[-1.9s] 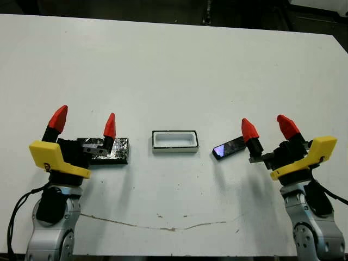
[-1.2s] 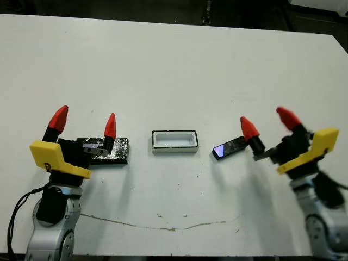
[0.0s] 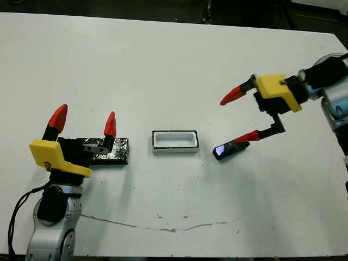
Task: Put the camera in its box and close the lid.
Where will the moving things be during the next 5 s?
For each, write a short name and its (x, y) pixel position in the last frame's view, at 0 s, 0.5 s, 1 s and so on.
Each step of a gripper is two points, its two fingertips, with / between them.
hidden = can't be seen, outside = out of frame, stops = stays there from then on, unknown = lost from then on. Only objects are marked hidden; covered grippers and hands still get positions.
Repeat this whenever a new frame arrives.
small black camera: (231, 148) (231, 148) (231, 148) (231, 148) (231, 148) (227, 138) (222, 124) (218, 110) (196, 113) (180, 117) (174, 120)
right gripper: (233, 141)/(221, 104) (235, 151)/(218, 117) (235, 161)/(217, 130) (232, 167)/(217, 138) (225, 161)/(216, 143) (218, 146)/(214, 132) (212, 128)/(212, 115) (206, 111)/(210, 99) (184, 114)/(188, 101) (168, 120)/(171, 106) (163, 124)/(163, 110)

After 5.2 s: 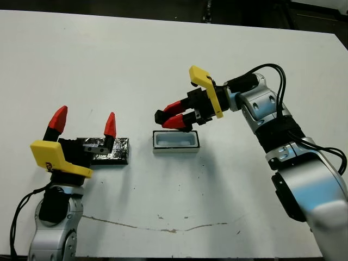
small black camera: (173, 121) (173, 125) (174, 127) (174, 130) (175, 133) (177, 135) (177, 136) (177, 137) stops
right gripper: (162, 126)/(162, 111) (162, 129)/(162, 115) (162, 132)/(162, 118) (162, 135)/(163, 121) (163, 138)/(163, 124) (165, 141)/(164, 127) (166, 142)/(165, 129) (166, 143)/(166, 128) (168, 144)/(167, 120) (178, 136)/(180, 105) (211, 113)/(226, 88)

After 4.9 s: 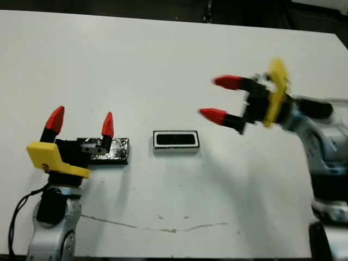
left gripper: (63, 107)/(110, 112) (53, 103)/(102, 109) (72, 104)/(105, 121) (92, 105)/(107, 133) (111, 106)/(109, 145) (115, 114)/(111, 153) (116, 120)/(114, 156) (113, 122)/(111, 157) (113, 125)/(110, 160) (115, 130)/(112, 165) (116, 134)/(111, 168)
right gripper: (199, 111)/(213, 81) (259, 120)/(278, 114) (261, 122)/(275, 117) (263, 124)/(272, 121) (265, 126)/(268, 124) (265, 127)/(268, 125) (264, 127)/(267, 126) (263, 129)/(265, 127) stops

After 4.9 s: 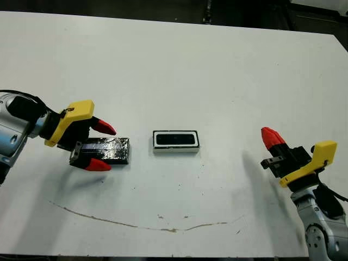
glossy black box lid: (101, 151) (101, 151) (101, 151) (101, 151) (101, 150) (108, 143) (125, 134) (140, 129) (145, 132) (150, 135) (153, 137)
left gripper: (116, 134)/(111, 169) (116, 133)/(112, 168) (115, 133)/(111, 169) (114, 137)/(108, 169) (111, 138)/(107, 164) (114, 132)/(115, 156) (127, 122)/(135, 144) (140, 117)/(150, 139) (147, 120)/(154, 141) (153, 123)/(159, 145) (156, 124)/(163, 147)

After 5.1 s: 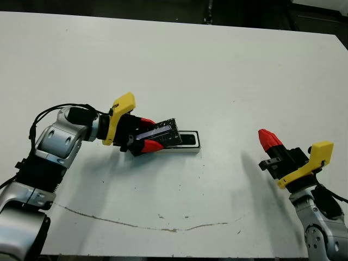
glossy black box lid: (154, 137) (158, 138) (166, 138) (178, 138) (182, 139) (182, 141) (182, 141) (178, 141) stops
left gripper: (157, 125)/(164, 147) (162, 125)/(167, 149) (169, 125)/(175, 149) (181, 126)/(187, 149) (185, 127)/(191, 150) (185, 129)/(189, 153) (183, 124)/(190, 154) (178, 123)/(186, 153) (143, 121)/(153, 149) (115, 98)/(130, 126) (116, 88)/(140, 104)

